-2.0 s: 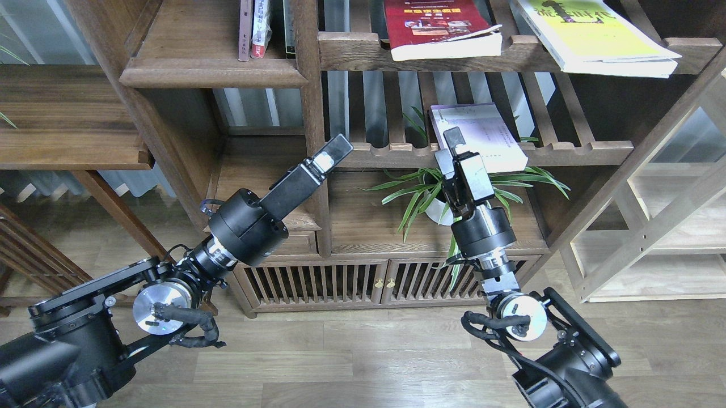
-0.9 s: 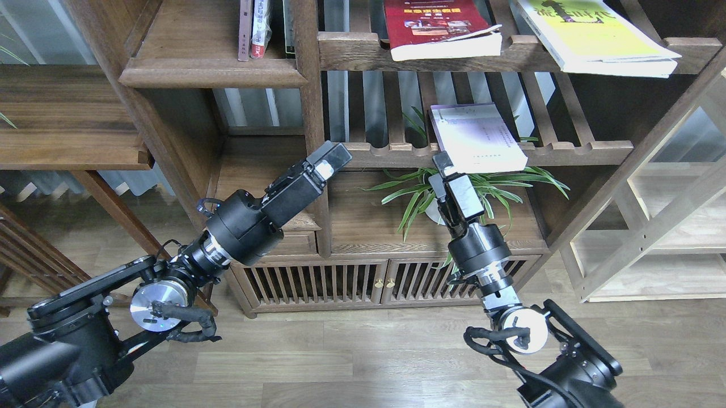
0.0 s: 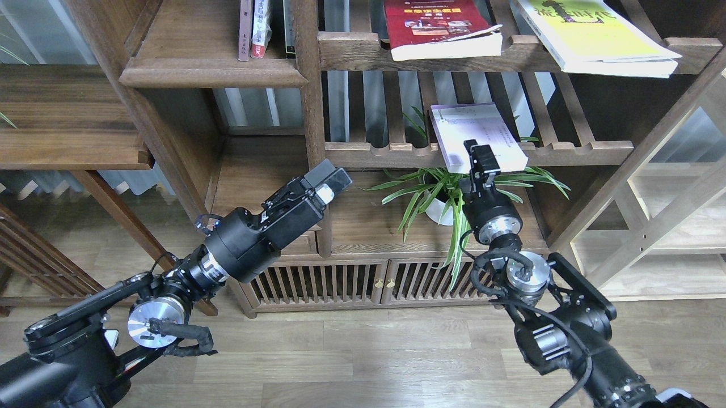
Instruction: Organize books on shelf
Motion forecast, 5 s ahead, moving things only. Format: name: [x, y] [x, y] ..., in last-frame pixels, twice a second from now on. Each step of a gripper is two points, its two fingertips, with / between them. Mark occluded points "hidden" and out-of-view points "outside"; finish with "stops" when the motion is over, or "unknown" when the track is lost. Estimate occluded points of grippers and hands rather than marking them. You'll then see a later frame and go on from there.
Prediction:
pale lavender book: [478, 138] [478, 138] [478, 138] [478, 138] [478, 138] [480, 128] [479, 126] [450, 142] [408, 161] [370, 176] [353, 186]
robot's left gripper: [326, 139]/[366, 196] [326, 141]/[366, 198] [325, 142]/[365, 198] [326, 144]/[365, 201] [326, 144]/[364, 201] [324, 142]/[363, 198] [300, 137]/[337, 188] [287, 136]/[325, 183] [284, 155]/[320, 198] [296, 186]/[330, 227] [309, 185]/[345, 225]
robot's right gripper: [488, 163]/[444, 170] [501, 160]/[458, 166] [503, 158]/[467, 162] [502, 158]/[470, 162] [487, 158]/[469, 160] [487, 147]/[482, 147] [485, 145]/[480, 145] [476, 177]/[474, 177] [429, 192]/[427, 192] [384, 198]/[382, 199] [371, 208]/[368, 209]

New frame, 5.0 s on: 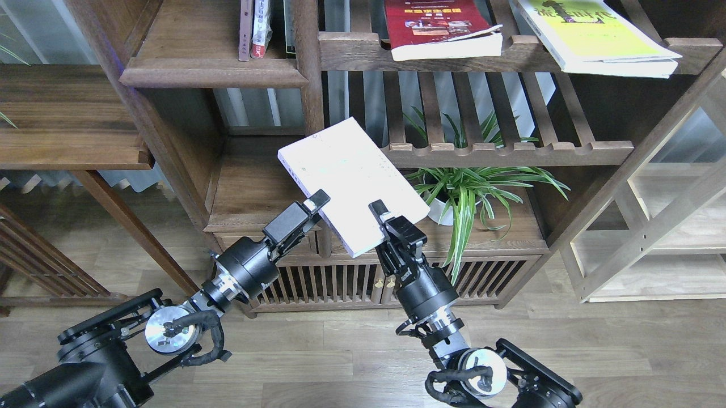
pale lavender book: [353, 186] [339, 201] [328, 213] [326, 214] [325, 211] [314, 208] [271, 184] [206, 136] [161, 88] [118, 40] [96, 18]
robot's left gripper: [309, 184]/[345, 225] [303, 177]/[339, 216] [310, 188]/[333, 215] [319, 200]/[331, 217] [324, 203]/[326, 205] [319, 200]/[320, 201] [279, 197]/[279, 197] [219, 140]/[219, 140] outside outside outside
robot's right gripper: [371, 208]/[368, 209] [356, 223]/[354, 224] [347, 232]/[344, 233] [348, 234]/[345, 235] [352, 231]/[341, 238] [371, 225]/[335, 246] [376, 218]/[340, 239] [379, 197]/[342, 219] [371, 190]/[336, 218] [363, 178]/[328, 208] [364, 180]/[329, 210]

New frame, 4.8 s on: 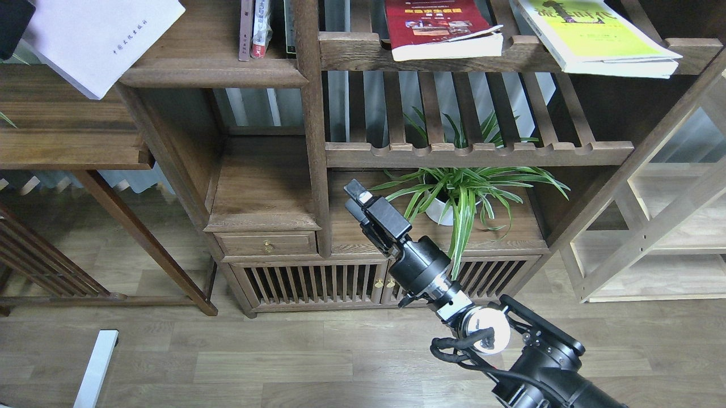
pale lavender book: [96, 20] [96, 14] [139, 9] [133, 5] [160, 4] [185, 6] [199, 11] [206, 19] [211, 23] stops
robot's right gripper: [365, 177]/[330, 207] [365, 180]/[330, 209] [371, 178]/[334, 208] [375, 179]/[339, 209] [381, 184]/[345, 214] [384, 188]/[348, 217] [390, 196]/[354, 225] [391, 199]/[356, 227] [390, 202]/[356, 231] [396, 204]/[361, 233] [407, 210]/[373, 239]

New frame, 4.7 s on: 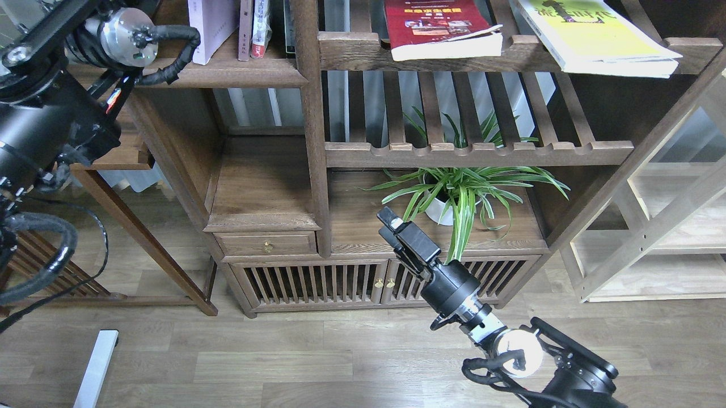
robot's left gripper: outside outside outside outside outside outside outside/[396, 57] [373, 55]/[412, 124] [373, 59]/[410, 128] [368, 53]/[406, 122] [366, 50]/[405, 120]
robot's right gripper: [399, 205]/[365, 234] [413, 214]/[380, 243] [418, 210]/[383, 242] [454, 189]/[417, 222] [508, 155]/[463, 180] [561, 109]/[508, 125] [624, 76]/[564, 85] [666, 53]/[607, 58] [647, 47]/[595, 51] [627, 51]/[586, 55] [609, 54]/[587, 56]

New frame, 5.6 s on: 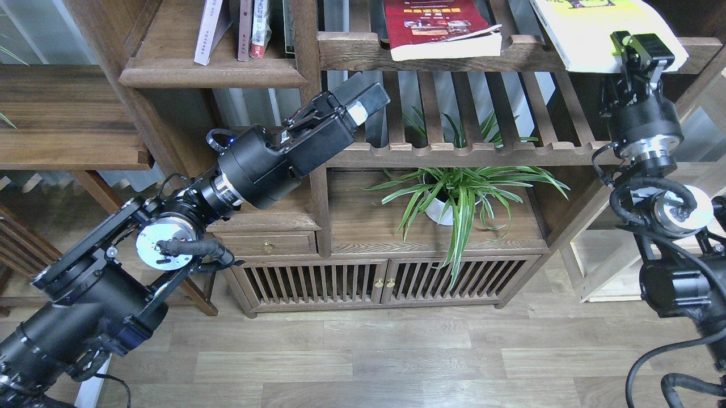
yellow-green book: [605, 24] [619, 32] [623, 59] [618, 95] [622, 116] [606, 164] [570, 164] [492, 155] [446, 151] [409, 155] [384, 165]
robot's left gripper: [363, 48]/[402, 118] [358, 59]/[399, 128] [369, 63]/[413, 132] [363, 81]/[406, 145] [355, 118]/[393, 173] [367, 120]/[406, 175] [353, 137]/[396, 185] [347, 139]/[392, 174] [326, 140]/[368, 166] [332, 136]/[368, 162] [335, 149]/[368, 174]
robot's right gripper: [611, 41]/[607, 42] [632, 45]/[630, 45] [626, 91]/[624, 91] [618, 141]/[616, 141] [619, 160]/[617, 160] [616, 182]/[615, 182] [591, 184]/[589, 184] [497, 168]/[495, 168] [473, 161]/[471, 161] [426, 172]/[424, 173] [402, 180]/[400, 181]

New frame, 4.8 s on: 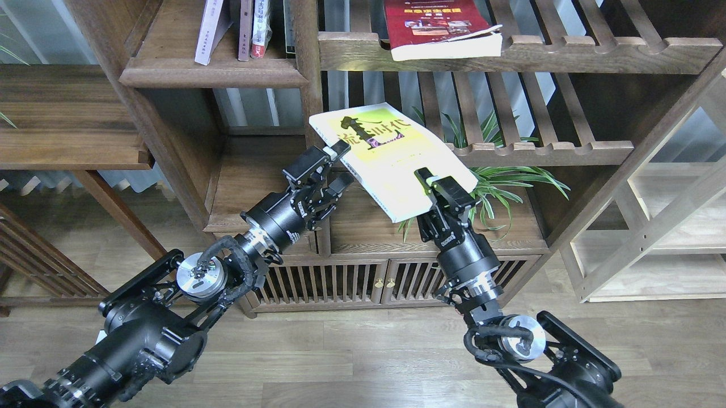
yellow-green book: [391, 160] [371, 174] [366, 170] [366, 166] [369, 165] [369, 173] [340, 163] [267, 115] [183, 59] [106, 13] [93, 10]
robot's left gripper: [338, 150]/[372, 177] [339, 146]/[365, 165] [352, 151]/[362, 160] [360, 153]/[362, 155] [362, 153]/[364, 154] [364, 161]/[366, 163] [340, 152]/[342, 155] [287, 66]/[287, 66] outside outside outside
robot's right gripper: [411, 174]/[409, 175] [394, 186]/[392, 187] [390, 190]/[388, 191] [394, 190]/[387, 193] [421, 180]/[396, 189] [471, 159]/[440, 166] [500, 147]/[467, 153] [510, 148]/[477, 155] [517, 147]/[483, 158] [542, 142]/[508, 155] [548, 140]/[513, 152]

